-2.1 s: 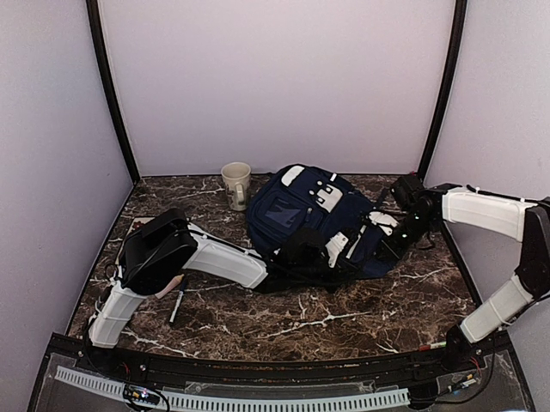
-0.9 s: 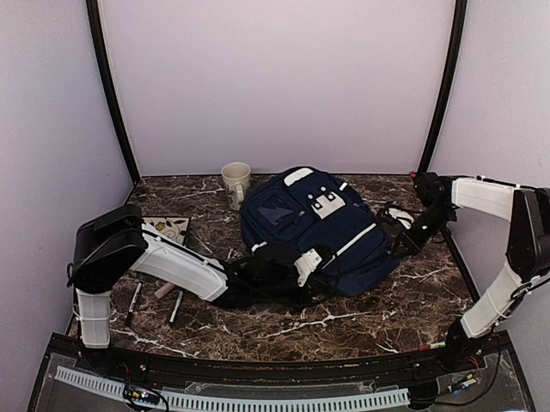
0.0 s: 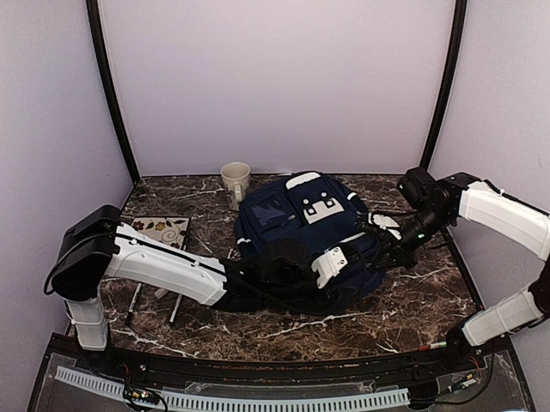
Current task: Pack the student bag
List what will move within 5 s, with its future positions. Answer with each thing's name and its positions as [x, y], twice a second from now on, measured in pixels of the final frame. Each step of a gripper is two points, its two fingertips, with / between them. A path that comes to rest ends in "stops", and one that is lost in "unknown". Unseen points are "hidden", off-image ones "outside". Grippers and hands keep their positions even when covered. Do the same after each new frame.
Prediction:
left gripper: [344, 295]/[341, 300] [345, 295]/[343, 300] [338, 299]/[336, 303] [331, 302]/[328, 306] [324, 303]/[321, 307] [319, 293]/[313, 303] [316, 290]/[309, 301] [313, 286]/[306, 298] [308, 282]/[301, 294] [306, 281]/[299, 293] [303, 277]/[296, 290]
right gripper: [374, 264]/[376, 267] [376, 264]/[379, 268] [380, 251]/[386, 255] [384, 238]/[392, 242] [392, 234]/[404, 238] [423, 280]/[438, 277] [446, 332]/[458, 329] [440, 338]/[453, 335] [436, 339]/[450, 335] [432, 346]/[445, 341] [429, 351]/[441, 344]

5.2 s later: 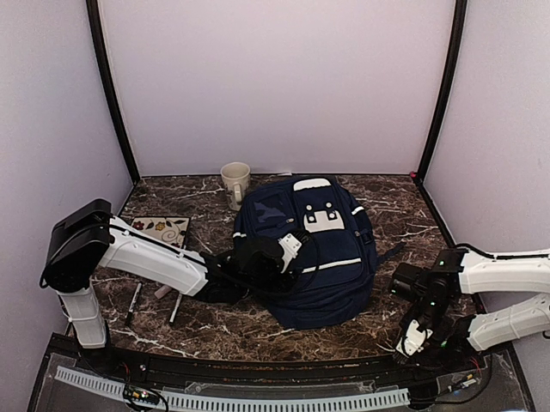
white marker with red cap: [437, 345] [438, 342] [438, 339] hidden [436, 324] [448, 319] [426, 304] [396, 281] [376, 256] [376, 249] [376, 248]
left gripper: [301, 275]/[294, 288] [301, 275]/[294, 288] [301, 275]/[294, 289] [299, 277]/[292, 291] [294, 280]/[288, 292] [294, 280]/[287, 293] [291, 279]/[284, 292] [299, 279]/[290, 291] [315, 280]/[304, 291] [320, 290]/[308, 298] [316, 298]/[305, 304]
right gripper: [427, 353]/[439, 345] [429, 347]/[436, 342] [433, 339]/[437, 336] [433, 331]/[438, 329] [432, 325]/[436, 323] [442, 322]/[447, 319] [421, 305]/[426, 302] [392, 280]/[397, 278] [372, 254]/[377, 252] [373, 246]/[377, 245] [373, 246]/[377, 243]

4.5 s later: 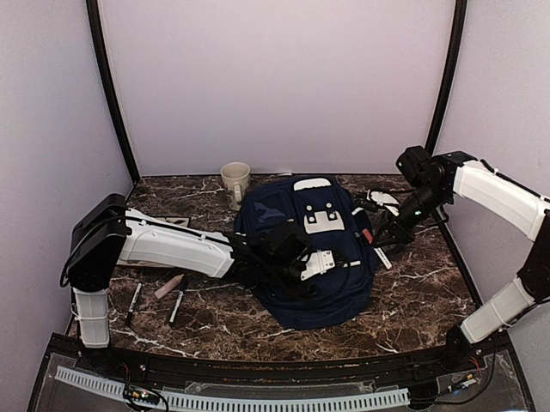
white marker with red cap: [376, 249] [376, 248] [366, 255] [347, 270] hidden hidden hidden [315, 251] [316, 254] [318, 260] hidden
left gripper: [320, 290]/[308, 298] [316, 298]/[305, 303] [313, 279]/[307, 283] [311, 237]/[308, 240] [310, 223]/[308, 226] [308, 220]/[306, 223] [305, 220]/[303, 224] [302, 222]/[300, 226] [304, 233]/[301, 238] [306, 252]/[296, 262] [264, 247]/[249, 265]
right gripper: [373, 246]/[377, 245] [373, 246]/[377, 243] [364, 254]/[367, 251] [345, 271]/[348, 267] [332, 274]/[335, 269] [323, 269]/[327, 262] [330, 263]/[339, 260] [341, 256]/[356, 259] [351, 245]/[368, 253] [355, 239]/[370, 246] [342, 276]/[358, 277]

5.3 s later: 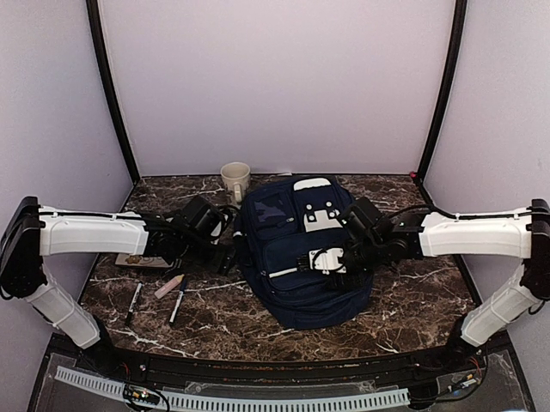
white marker with purple cap: hidden hidden hidden [182, 254] [182, 255] [181, 256] [180, 256] [180, 259] [187, 261] [198, 259] [211, 256]
left gripper: [234, 260]/[223, 275] [213, 271]/[197, 274] [206, 269]/[186, 270] [203, 265]/[178, 267] [203, 261]/[175, 265] [201, 261]/[172, 265] [200, 261]/[171, 265] [190, 264]/[174, 267] [190, 264]/[182, 265] [200, 262]/[194, 263] [213, 259]/[206, 261]
right gripper: [331, 288]/[347, 287] [337, 282]/[349, 282] [338, 282]/[347, 282] [338, 283]/[345, 283] [338, 284]/[343, 284] [337, 284]/[341, 284] [337, 284]/[341, 284] [337, 284]/[341, 284] [337, 284]/[341, 284] [332, 271]/[336, 272] [322, 249]/[326, 251]

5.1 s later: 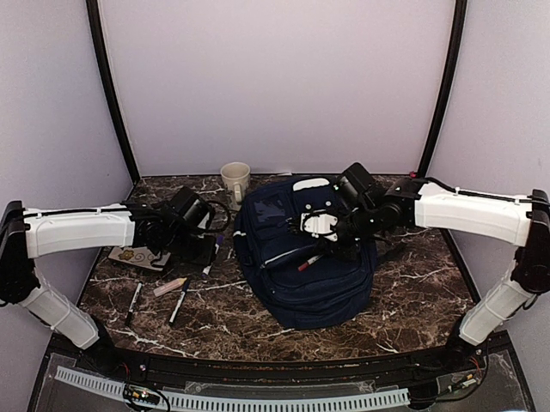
white marker with red cap: [315, 258] [316, 253] hidden hidden hidden hidden [311, 248] stops
white marker with purple cap: [212, 256] [273, 263] [324, 265] hidden hidden [318, 246] [316, 251] stops
left gripper: [214, 259]/[207, 261] [268, 268]/[265, 273] [320, 269]/[316, 274] [318, 268]/[309, 274] [318, 272]/[305, 282] [294, 285]/[280, 298] [214, 279]/[199, 287] [180, 285]/[163, 287] [184, 298]/[165, 295] [185, 301]/[171, 299] [190, 300]/[183, 299]
right gripper: [321, 246]/[325, 249] [316, 225]/[320, 228] [319, 218]/[322, 221] [319, 218]/[323, 220] [322, 220]/[325, 222] [324, 221]/[328, 224] [322, 232]/[325, 235] [321, 233]/[325, 236] [321, 235]/[324, 238] stops

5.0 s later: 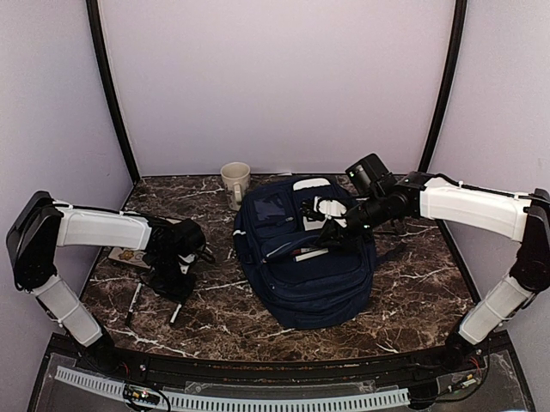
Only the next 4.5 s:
white marker with blue cap: [180, 303] [239, 283] [291, 277] hidden hidden hidden hidden hidden [312, 250] [312, 250]
left gripper: [184, 301]/[177, 300] [243, 283]/[236, 285] [293, 277]/[289, 280] [316, 276]/[310, 280] [313, 264]/[308, 267] [316, 259]/[305, 266] [277, 269]/[264, 273] [235, 280]/[221, 281] [197, 289]/[182, 287] [187, 287]/[170, 283]
right gripper: [319, 239]/[322, 241] [319, 239]/[322, 241] [320, 235]/[323, 238] stops

